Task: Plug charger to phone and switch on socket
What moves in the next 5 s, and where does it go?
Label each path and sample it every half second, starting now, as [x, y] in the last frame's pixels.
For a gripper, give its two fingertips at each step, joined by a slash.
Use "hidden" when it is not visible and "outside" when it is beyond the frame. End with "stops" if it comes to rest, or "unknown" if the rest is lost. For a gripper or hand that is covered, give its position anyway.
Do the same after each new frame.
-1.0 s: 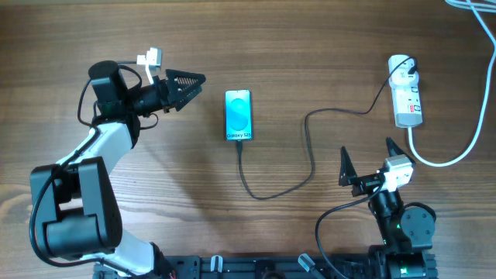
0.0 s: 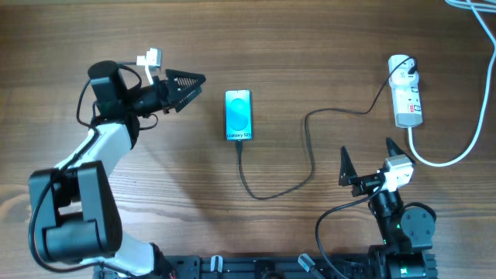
robot's left gripper: [200, 88]/[203, 79] [180, 62]/[212, 61] [137, 145]/[165, 131] [128, 167]/[155, 149] [123, 150]/[164, 146] stops

